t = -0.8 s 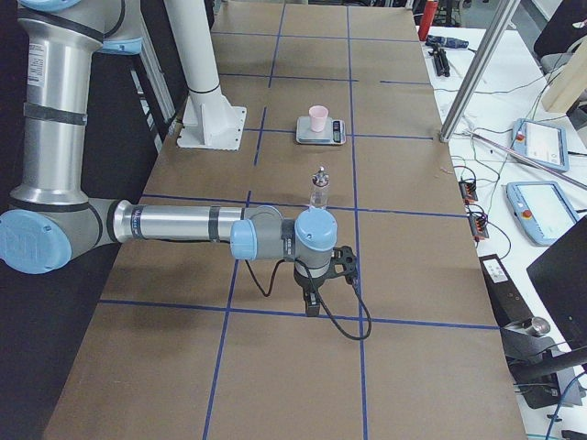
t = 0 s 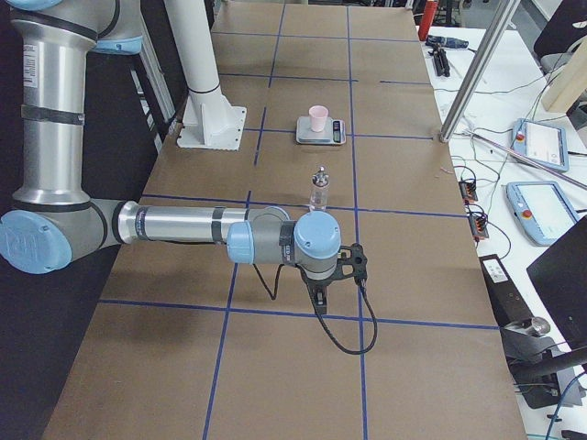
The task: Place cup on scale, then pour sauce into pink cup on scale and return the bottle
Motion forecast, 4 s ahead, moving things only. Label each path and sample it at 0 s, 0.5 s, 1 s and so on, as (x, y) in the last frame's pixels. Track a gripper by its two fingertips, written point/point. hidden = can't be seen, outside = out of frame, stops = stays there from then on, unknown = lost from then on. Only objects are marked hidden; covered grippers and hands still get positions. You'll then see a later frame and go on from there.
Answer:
robot's right gripper: (318, 273)/(321, 307) (316, 285)/(319, 319) (316, 286)/(319, 320) (316, 286)/(319, 319) (315, 286)/(317, 319) (319, 283)/(316, 316) stops

